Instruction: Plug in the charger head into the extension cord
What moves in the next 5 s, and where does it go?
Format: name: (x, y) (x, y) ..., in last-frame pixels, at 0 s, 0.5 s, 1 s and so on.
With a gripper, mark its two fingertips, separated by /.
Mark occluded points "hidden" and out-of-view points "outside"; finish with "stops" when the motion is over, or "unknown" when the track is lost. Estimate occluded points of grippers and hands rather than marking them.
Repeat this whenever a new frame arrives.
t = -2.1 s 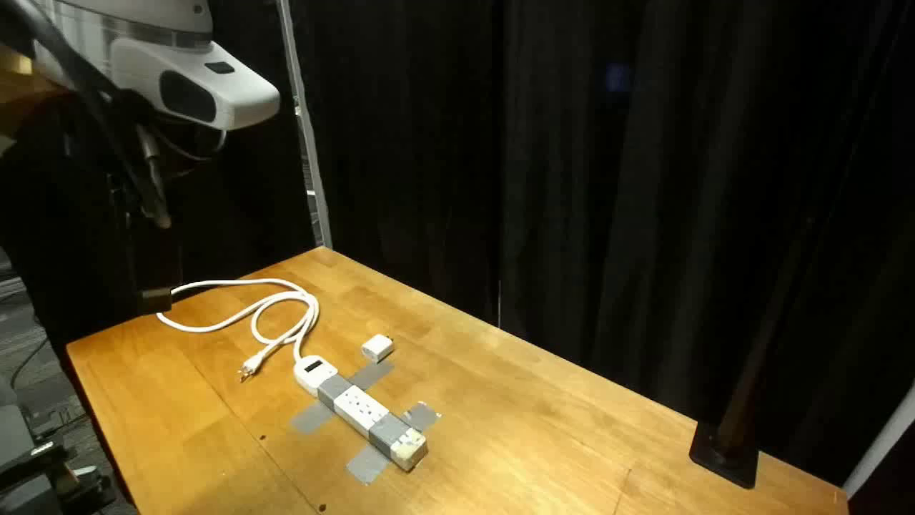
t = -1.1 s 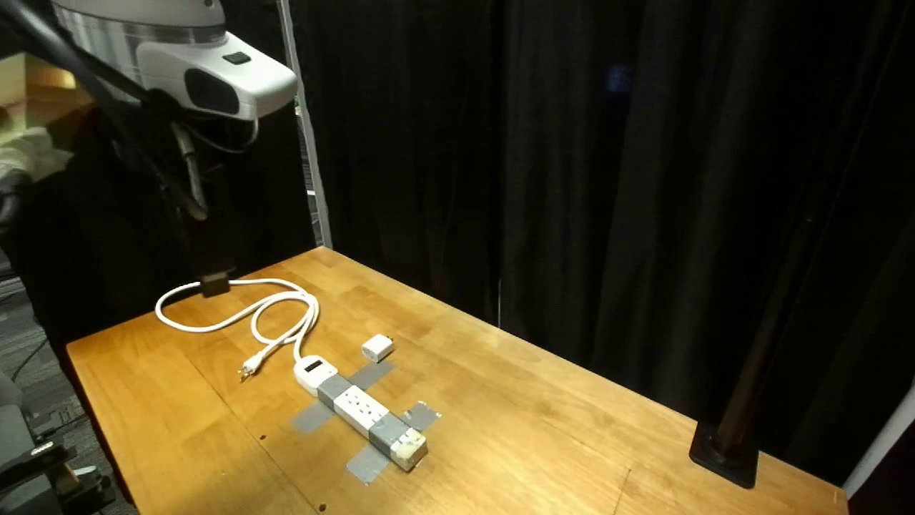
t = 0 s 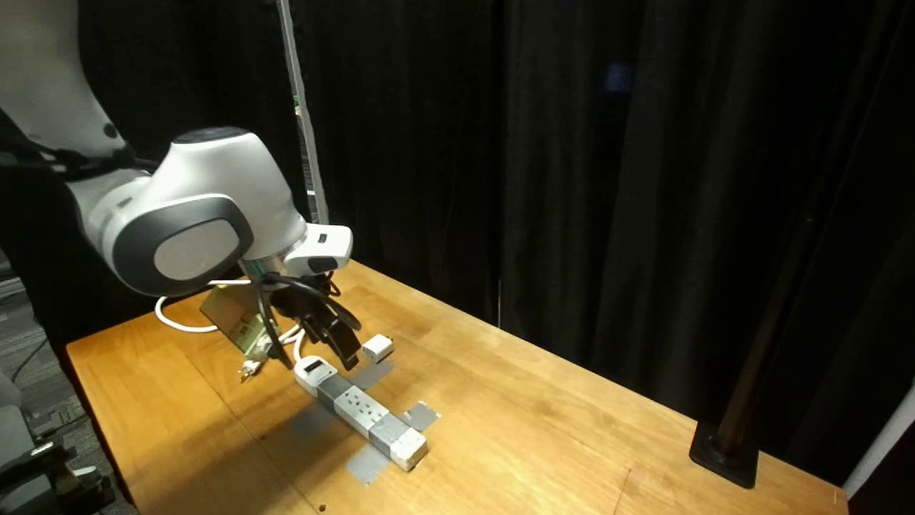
white charger head: (377, 348) (377, 348) (377, 348) (377, 352) (377, 357) (370, 362) (330, 367) (319, 379) (314, 393) (309, 403) (309, 403)
gripper: (351, 363)/(318, 340) (347, 343)/(317, 322) (375, 347)/(347, 327) (389, 362)/(363, 343) (388, 362)/(374, 352) (383, 376)/(370, 364) (337, 379)/(328, 365) (269, 414)/(261, 396) (290, 429)/(281, 411) (309, 420)/(299, 403) (309, 420)/(299, 402)

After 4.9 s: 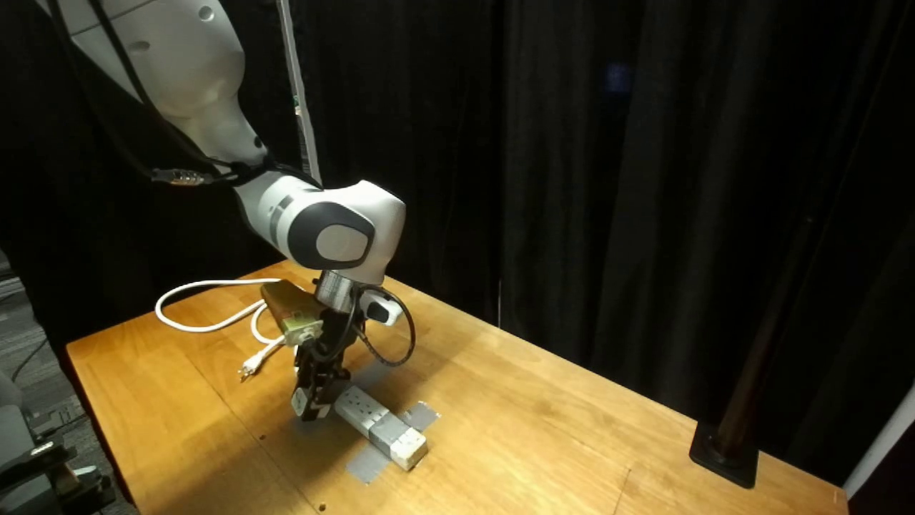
white charger head: (309, 403) (307, 398) (312, 377) (318, 355) (317, 347) (301, 379) (297, 406) (308, 406) (316, 403) (320, 400) (319, 395)
gripper: (309, 420)/(299, 403) (308, 415)/(298, 398) (316, 388)/(307, 371) (323, 367)/(315, 351) (310, 352)/(304, 336) (261, 385)/(258, 366) (293, 425)/(287, 405) (316, 422)/(309, 404) (318, 423)/(310, 405) (317, 415)/(310, 397) (316, 412)/(309, 394)

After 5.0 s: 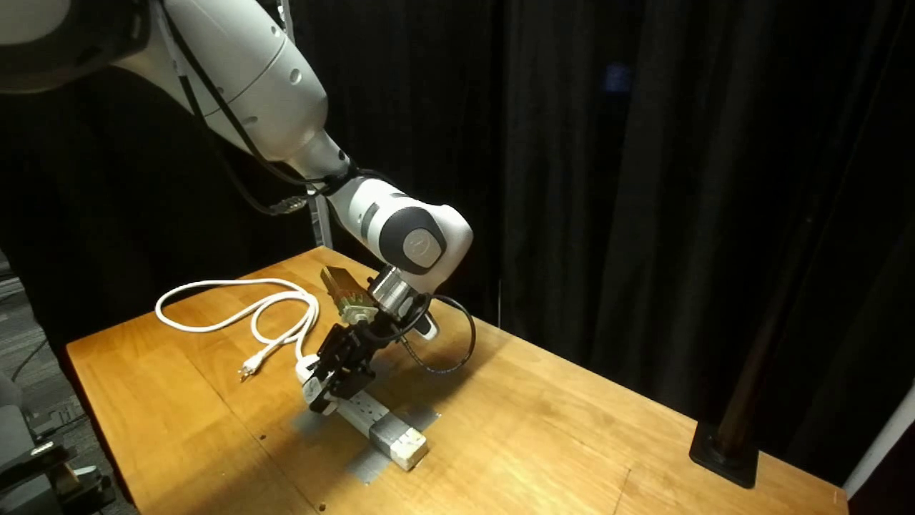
white charger head: (319, 395) (320, 392) (325, 389) (332, 387) (333, 386) (334, 387) (334, 387) (334, 387) (335, 377) (336, 353) (294, 343)
gripper: (316, 412)/(309, 394) (317, 410)/(310, 391) (319, 409)/(312, 390) (327, 406)/(320, 388) (329, 405)/(323, 387) (329, 407)/(323, 388) (329, 407)/(323, 387) (328, 407)/(323, 387) (325, 396)/(323, 373) (345, 371)/(335, 348) (298, 354)/(286, 332)

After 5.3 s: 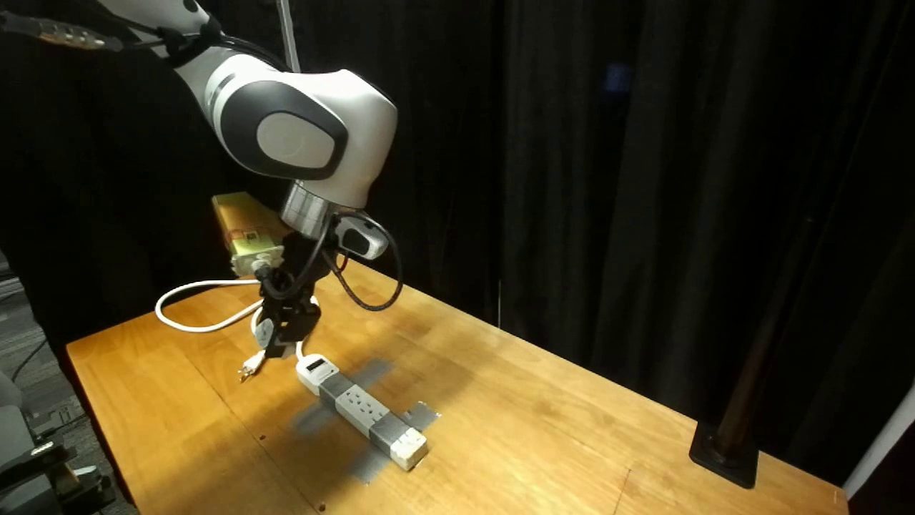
white charger head: (272, 338) (270, 339) (269, 345) (292, 356) (315, 363) (327, 379) (331, 387) stops
gripper: (274, 357)/(265, 336) (268, 357)/(263, 338) (264, 363)/(259, 345) (314, 384)/(307, 367) (312, 381)/(304, 363) (328, 400)/(319, 381) (329, 407)/(320, 388) stops

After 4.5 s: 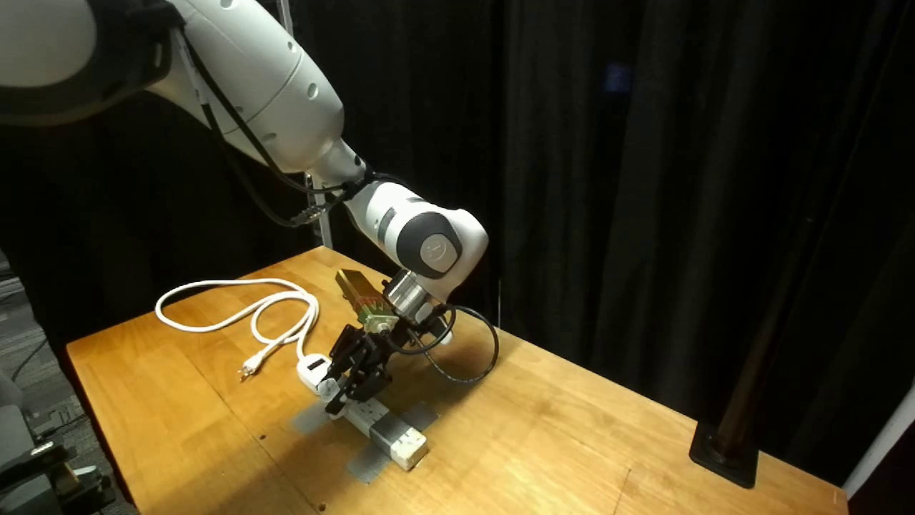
white charger head: (333, 393) (331, 391) (326, 392) (321, 390) (338, 325) (340, 349) (343, 358) (349, 339) (359, 338) (374, 342) (362, 356)
gripper: (331, 414)/(323, 395) (331, 414)/(323, 394) (322, 411)/(317, 390) (319, 411)/(312, 390) (338, 340)/(327, 322) (354, 356)/(352, 339) (322, 371)/(330, 356) (344, 350)/(355, 334) (341, 338)/(356, 324) (360, 349)/(380, 338) (349, 367)/(372, 358)

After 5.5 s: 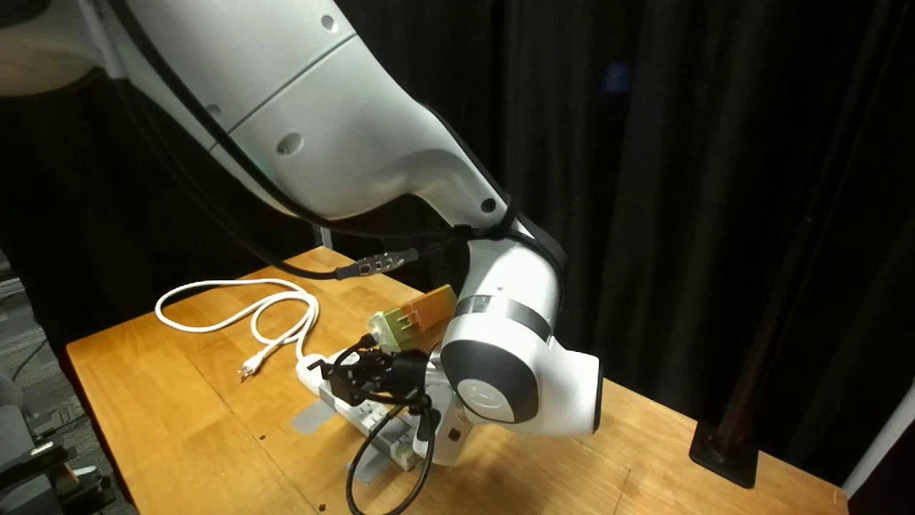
white charger head: (345, 370) (335, 379) (357, 376) (362, 381) (367, 385) (372, 389) stops
gripper: (322, 375)/(344, 363) (316, 393)/(335, 373) (340, 391)/(357, 370) (353, 399)/(370, 378) (355, 404)/(373, 385) stops

